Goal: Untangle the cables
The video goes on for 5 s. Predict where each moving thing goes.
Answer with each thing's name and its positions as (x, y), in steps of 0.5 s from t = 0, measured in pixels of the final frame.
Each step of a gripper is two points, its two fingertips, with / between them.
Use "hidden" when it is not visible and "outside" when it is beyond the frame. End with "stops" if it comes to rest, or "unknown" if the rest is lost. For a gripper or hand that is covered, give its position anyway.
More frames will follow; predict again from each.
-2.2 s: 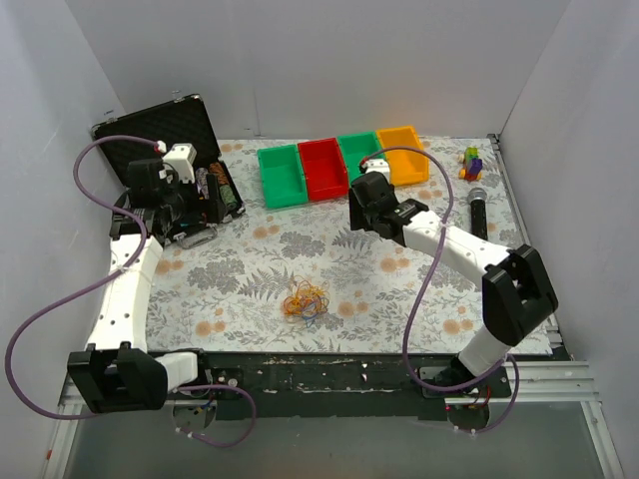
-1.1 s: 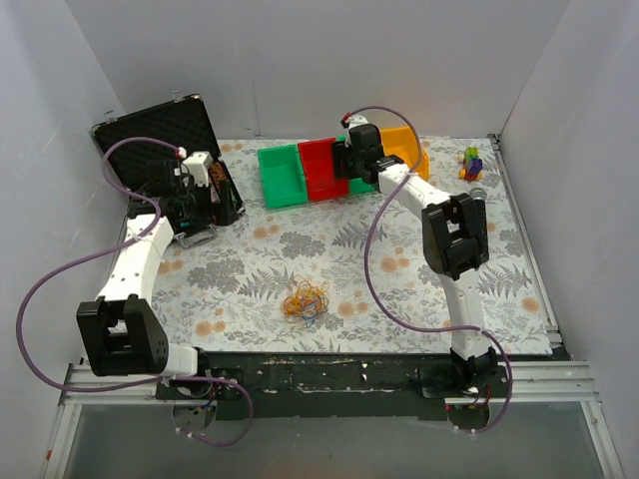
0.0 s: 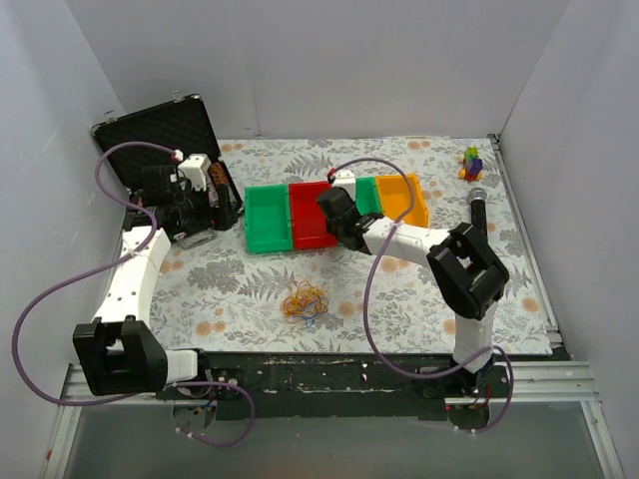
row of four colored bins: (335, 213) (337, 233) (338, 242) stops
yellow cable: (305, 301) (305, 301) (305, 301) (305, 301) (305, 301) (305, 301) (305, 301) (305, 301) (307, 282) (301, 275) (305, 270)
blue cable: (310, 309) (310, 309) (310, 309) (310, 309) (310, 309) (310, 309) (310, 309) (311, 309) (310, 290) (302, 282) (309, 282)
red cable: (307, 302) (307, 302) (307, 302) (307, 302) (307, 302) (307, 302) (307, 302) (307, 302) (308, 285) (301, 279) (307, 278)
white cable: (306, 303) (306, 303) (306, 303) (306, 303) (306, 303) (306, 303) (306, 303) (306, 303) (307, 287) (300, 281) (307, 283)
robot's left gripper: (205, 216)/(237, 219) (200, 227)/(234, 231) (200, 236)/(233, 241) (201, 236)/(234, 241) (235, 243)/(261, 255) (280, 272)/(300, 292) (297, 272)/(313, 293) (303, 285)/(305, 288) (306, 261)/(307, 262) (300, 263)/(301, 265) (303, 258)/(304, 259)
robot's right gripper: (335, 219)/(342, 219) (334, 245)/(341, 246) (334, 251)/(341, 251) (322, 249)/(343, 248) (320, 299)/(336, 291) (327, 303)/(343, 295) (338, 300)/(354, 295) (340, 298)/(353, 294) (327, 298)/(349, 289) (309, 284)/(330, 274) (306, 283)/(314, 280)

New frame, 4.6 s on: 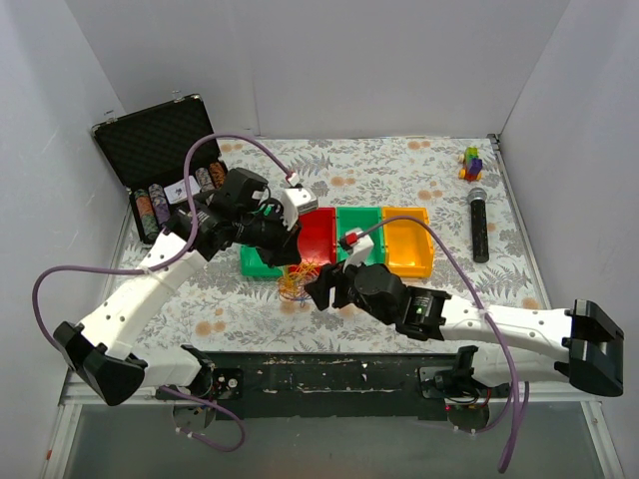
yellow cable: (299, 278) (307, 267) (318, 257) (319, 241) (318, 223) (329, 210) (339, 196) (351, 240) (351, 255) stops
blue cable: (300, 285) (312, 281) (332, 277) (343, 280) (346, 287) (354, 298) (363, 309) stops
red cable: (299, 282) (310, 277) (331, 282) (341, 291) (343, 294) (357, 300) (372, 306) stops
white cable: (298, 284) (310, 282) (327, 277) (329, 270) (326, 271) (335, 280) (344, 290) stops
robot's left gripper: (301, 261)/(301, 262) (303, 255)/(304, 257) (282, 185)/(284, 187) (238, 124)/(240, 126) (192, 34)/(195, 34) (91, 35)/(95, 35) (228, 100)/(231, 103) (272, 178)/(274, 181) (283, 212)/(285, 217) (284, 233)/(291, 250) (278, 237)/(287, 257)
robot's right gripper: (305, 286)/(326, 276) (311, 281)/(311, 281) (355, 309)/(355, 309) (370, 314)/(370, 314) (368, 316)/(368, 316) (388, 329)/(388, 329) (339, 309)/(359, 298) (333, 290)/(353, 278) (354, 255)/(378, 250) (347, 251)/(369, 246) (348, 244)/(365, 238)

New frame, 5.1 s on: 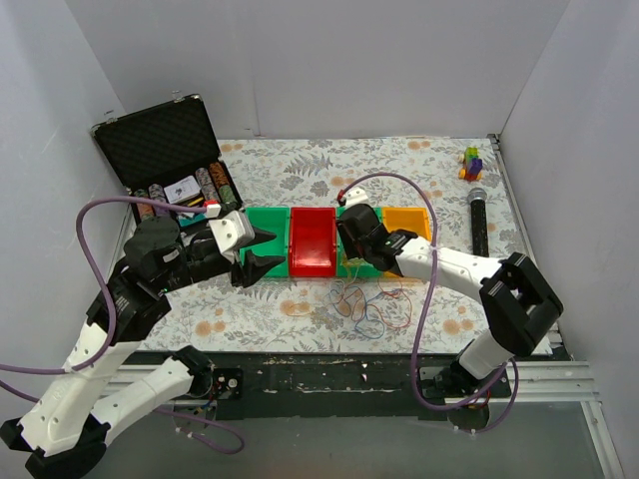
yellow cable: (351, 259) (335, 249) (318, 238) (309, 248) (307, 251) (302, 254) (299, 257) (301, 261) (298, 263) (304, 262) (312, 258)
robot's left gripper: (277, 237)/(286, 256) (275, 238)/(285, 257) (285, 249)/(296, 266) (293, 241)/(305, 257) (294, 252)/(297, 255) (288, 253)/(289, 255) (284, 255)/(285, 257) (287, 258)/(288, 260) stops
robot's right gripper: (351, 243)/(366, 237) (356, 237)/(356, 237) (337, 217)/(337, 217) (318, 241)/(318, 241) (309, 251)/(309, 251) (353, 255)/(353, 255) (357, 260)/(368, 255) (320, 264)/(334, 253) (305, 259)/(315, 251) (324, 243)/(324, 243) (387, 237)/(387, 237)

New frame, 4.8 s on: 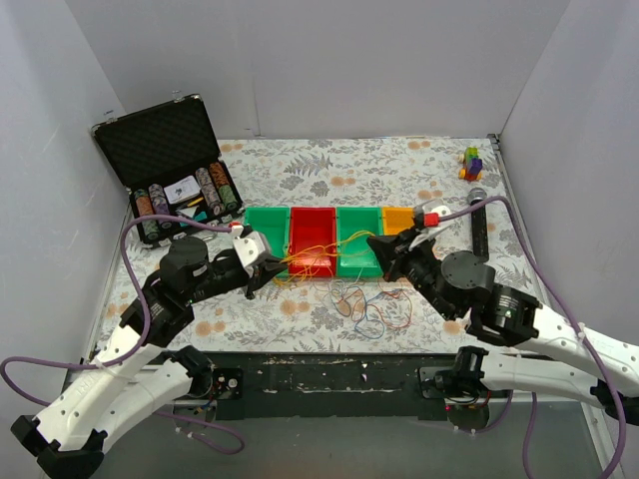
yellow cable: (313, 259) (312, 254) (299, 250) (295, 246) (296, 247) (297, 269) (298, 299) stops
robot's left gripper: (287, 262)/(288, 264) (283, 246)/(284, 248) (283, 247)/(285, 249) (277, 223)/(278, 225) (279, 226)/(280, 228) (281, 232)/(283, 236) (280, 228)/(282, 232) (287, 287)/(293, 307) (298, 300)/(302, 331) (298, 311)/(286, 338) (308, 315)/(301, 327)
robot's right gripper: (369, 236)/(369, 236) (392, 245)/(392, 245) (325, 268)/(349, 248) (335, 276)/(356, 253) (325, 283)/(339, 265) (325, 272)/(325, 272) (325, 272)/(325, 272) (333, 322)/(347, 308) (334, 326)/(349, 313) (338, 317)/(353, 306) (342, 320)/(356, 310)

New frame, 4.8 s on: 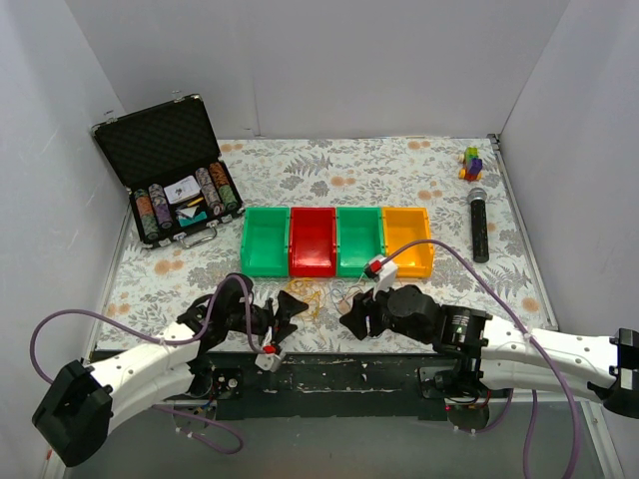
yellow cable: (298, 299) (298, 299) (298, 299) (298, 299) (300, 296) (302, 293) (302, 282) (292, 235) (296, 226) (294, 243) (217, 289)
blue cable: (365, 312) (365, 312) (365, 312) (365, 312) (365, 312) (364, 312) (362, 310) (354, 299) (362, 307) stops
robot's left gripper: (307, 308)/(298, 328) (308, 318)/(300, 330) (311, 310)/(311, 311) (309, 301)/(309, 302) (307, 301)/(307, 302) (305, 298)/(305, 299) (248, 181)/(249, 182) (114, 96)/(117, 96) outside outside outside
robot's right gripper: (340, 318)/(355, 308) (342, 320)/(356, 310) (336, 327)/(350, 317) (321, 328)/(338, 316) (306, 323)/(319, 313) (311, 322)/(311, 322) (332, 292)/(332, 292) (368, 285)/(368, 285) (413, 296)/(413, 296) (436, 305)/(436, 305) (443, 304)/(443, 304)

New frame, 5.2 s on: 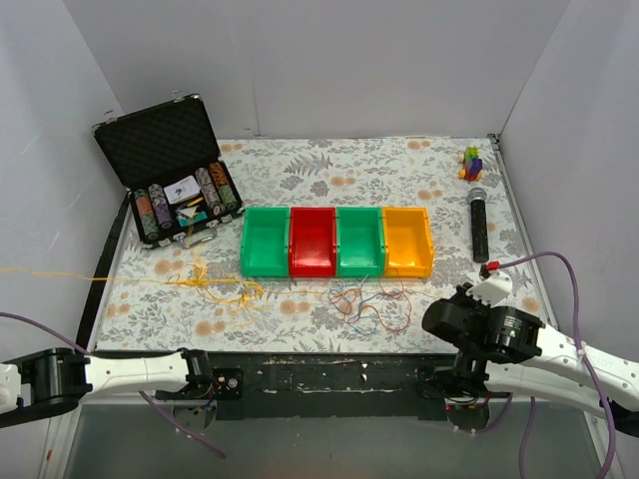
yellow cable: (214, 287) (203, 305) (226, 279) (218, 292) (203, 293) (205, 286) (208, 285) (228, 271) (265, 288) (277, 306) (264, 276)
robot's left gripper: outside (37, 87)/(42, 88) (49, 69)/(55, 69) (70, 38)/(76, 38) (55, 33)/(61, 33) (58, 29)/(64, 30) (69, 15)/(75, 16) (34, 42)/(39, 42) (78, 217)/(81, 218) (143, 236)/(183, 259) (223, 233)/(252, 274)
robot's right gripper: (444, 304)/(444, 304) (399, 294)/(399, 294) (359, 300)/(384, 292) (283, 319)/(301, 293) (243, 333)/(250, 301) (239, 343)/(242, 312) (235, 326)/(242, 300) (250, 302)/(250, 302) (295, 303)/(295, 303) (280, 301)/(280, 301) (269, 270)/(269, 270)

